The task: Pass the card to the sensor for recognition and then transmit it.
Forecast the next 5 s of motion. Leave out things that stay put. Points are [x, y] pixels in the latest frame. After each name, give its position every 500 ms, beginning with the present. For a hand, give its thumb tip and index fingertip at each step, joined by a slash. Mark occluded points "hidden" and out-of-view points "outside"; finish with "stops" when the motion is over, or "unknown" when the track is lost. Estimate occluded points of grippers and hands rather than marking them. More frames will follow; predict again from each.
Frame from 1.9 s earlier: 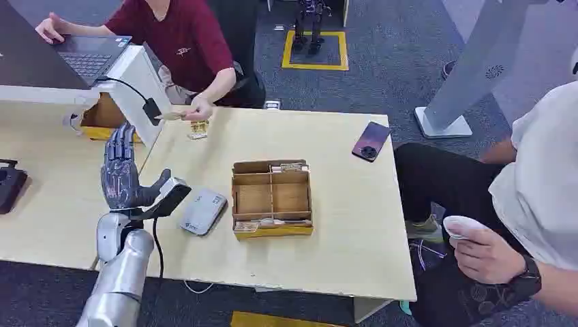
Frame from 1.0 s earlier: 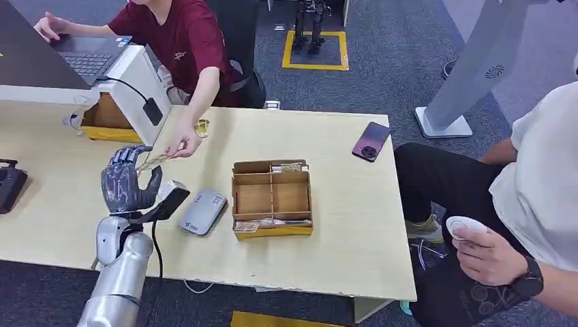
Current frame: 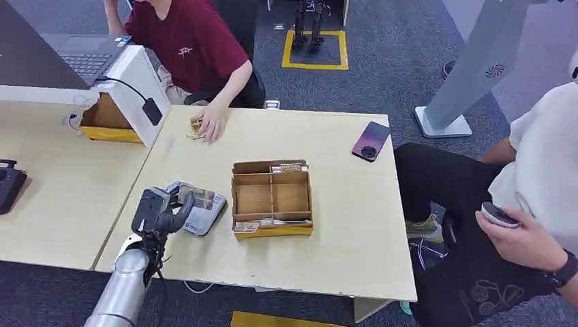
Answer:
brown printed card: [196, 196] [207, 208] [202, 192] [190, 195] [183, 199] [188, 204] [191, 208] [192, 211] [195, 207] [188, 183] [166, 157]
white handheld controller: [499, 216] [499, 222] [489, 231] [473, 252] [471, 260] [488, 243] [472, 246] [465, 244] [470, 235] [464, 220] [436, 213]
robot hand: [191, 194]/[181, 185] [203, 206]/[193, 196] [198, 191]/[187, 182] [186, 193]/[176, 186] [179, 197]/[171, 190] [185, 203]/[175, 195] [187, 206]/[177, 198] [189, 208]/[181, 198] [191, 204]/[185, 194] [184, 183]/[179, 173] [163, 157]/[157, 148]
human hand (person in red) on the left: outside [127, 3]/[120, 0] [129, 2]/[122, 0] [100, 9]/[89, 4] [64, 24]/[49, 17] [56, 43]/[38, 32] stops
human hand (person in red) on the right: [191, 119]/[198, 135] [189, 121]/[196, 136] [189, 120]/[196, 136] [218, 142]/[229, 151] [236, 155]/[248, 160] [236, 156]/[249, 160] [237, 156]/[249, 160] [237, 156]/[249, 160] [237, 157]/[250, 160] [227, 149]/[239, 157] [189, 134]/[205, 153]
human hand with wristwatch: [504, 210]/[477, 212] [505, 215]/[476, 220] [490, 222]/[466, 231] [473, 242]/[453, 254] [470, 250]/[450, 262] [490, 234]/[465, 240] [472, 236]/[452, 245] [464, 235]/[446, 246] [470, 225]/[451, 237] [467, 211]/[447, 219] [443, 209]/[424, 212]

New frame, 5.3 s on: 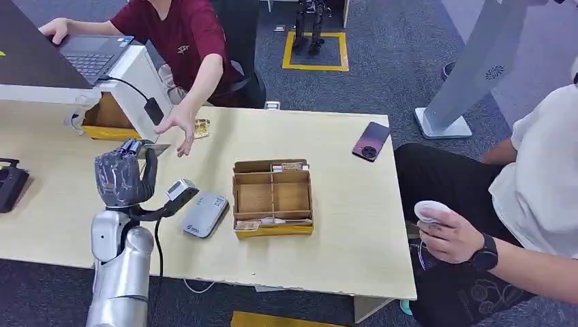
brown printed card: [153, 150] [142, 137] [171, 132] [199, 126] [200, 126] [199, 129] [200, 127] [197, 129] stops
white handheld controller: [433, 213] [440, 216] [477, 209] [555, 192] hidden [485, 200] [483, 201] [472, 206] stops
robot hand: [150, 150]/[144, 142] [140, 142]/[124, 128] [166, 156]/[123, 117] [216, 199]/[184, 156] [254, 256]/[246, 204] [257, 254]/[264, 210] [260, 249]/[267, 206] [262, 251]/[268, 206] [258, 249]/[261, 206] [255, 239]/[255, 216] [256, 233]/[253, 223]
human hand (person in red) on the right: [157, 131]/[179, 152] [156, 132]/[152, 143] [183, 131]/[180, 139] [199, 127]/[203, 137] [190, 120]/[196, 136] stops
human hand with wristwatch: [443, 209]/[421, 210] [448, 210]/[425, 214] [483, 201]/[457, 206] [555, 191]/[523, 183] [521, 190]/[499, 188] [493, 196]/[471, 197] [490, 197]/[467, 198] [480, 202]/[456, 202] [481, 205]/[457, 206] [482, 205]/[459, 208] [486, 203]/[462, 206]

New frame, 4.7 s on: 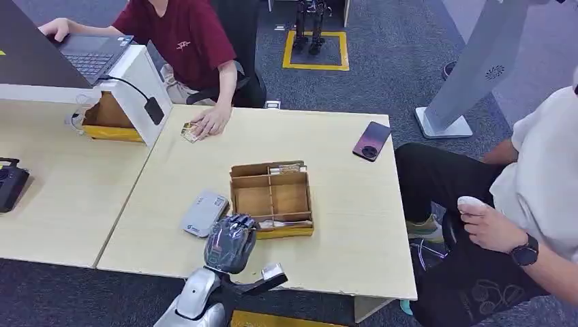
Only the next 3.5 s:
pale printed card: hidden hidden hidden hidden [248, 233] [247, 228] [227, 160] hidden
white handheld controller: [473, 206] [478, 203] [497, 194] [516, 185] [516, 185] [499, 180] [443, 163] [420, 172]
robot hand: [253, 231]/[250, 221] [258, 234]/[256, 225] [259, 234]/[256, 224] [259, 233]/[256, 224] [259, 228]/[256, 220] [260, 225]/[257, 217] [238, 158]/[238, 149] [199, 125]/[196, 116]
human hand with wristwatch: [482, 205]/[460, 208] [488, 202]/[464, 205] [507, 195]/[482, 194] [526, 187]/[500, 183] [526, 187]/[501, 184] [508, 182]/[483, 181] [455, 163]/[430, 165] [430, 167]/[406, 176]

